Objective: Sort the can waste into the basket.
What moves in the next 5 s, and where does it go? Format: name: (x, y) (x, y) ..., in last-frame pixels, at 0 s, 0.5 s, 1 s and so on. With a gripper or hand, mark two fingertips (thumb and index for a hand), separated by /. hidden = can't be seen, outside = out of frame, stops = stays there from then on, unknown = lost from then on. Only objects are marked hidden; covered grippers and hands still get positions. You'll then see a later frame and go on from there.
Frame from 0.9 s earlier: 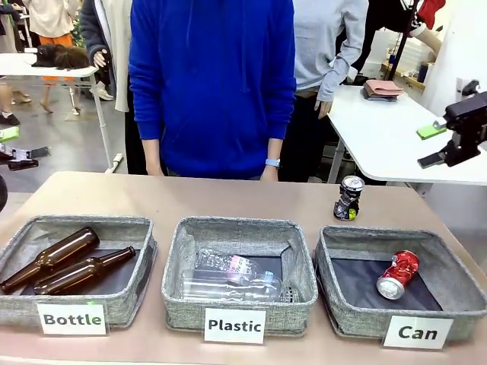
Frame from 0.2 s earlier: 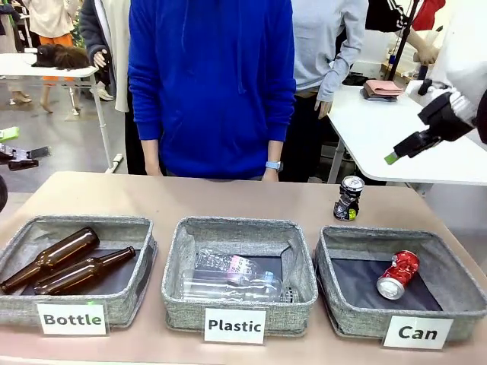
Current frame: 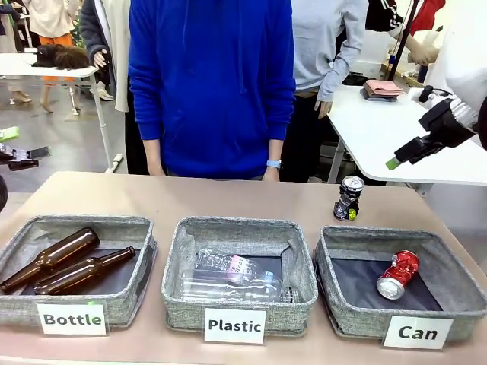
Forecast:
crushed black can: (348, 198) (348, 198) (348, 198) (348, 198) (348, 198) (348, 198) (348, 198) (348, 198) (348, 197) (349, 195) (365, 193)
hand on the left: (165, 188)/(161, 200) (169, 187)/(164, 199) (171, 186)/(166, 199) (180, 186)/(176, 198) (195, 187)/(190, 199) (204, 187)/(199, 199) (193, 187)/(189, 199) (190, 188)/(185, 200) stops
hand on the right: (262, 190)/(266, 203) (262, 189)/(267, 202) (263, 188)/(268, 201) (271, 188)/(276, 201) (286, 190)/(291, 203) (297, 193)/(301, 205) (287, 193)/(291, 205) (283, 194)/(287, 206) stops
robot's right gripper: (411, 157)/(390, 161) (399, 160)/(386, 167) (387, 167)/(389, 185) (382, 182)/(388, 202) (383, 185)/(389, 203) (374, 191)/(380, 208) (358, 186)/(363, 202) (345, 185)/(351, 201) (341, 189)/(344, 196) (339, 190)/(342, 197) (341, 193)/(341, 193)

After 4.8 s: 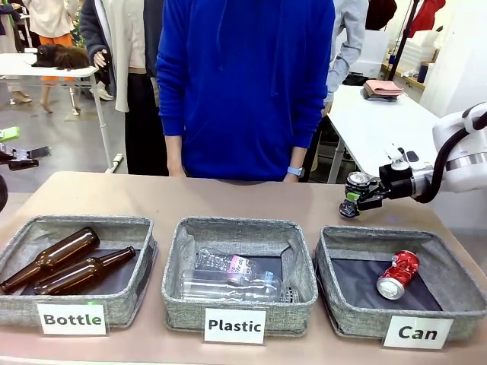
crushed black can: (354, 195) (382, 192) (409, 189) (425, 202) (425, 230) (412, 259) (395, 297) (403, 301) stops
robot's right gripper: (339, 193)/(340, 195) (347, 182)/(347, 183) (393, 171)/(394, 172) (408, 214)/(409, 215) (408, 245)/(409, 247) (410, 232)/(420, 254) (409, 221)/(420, 251) (397, 217)/(405, 244) (368, 197)/(368, 196) (388, 188)/(401, 167) (381, 188)/(394, 168)

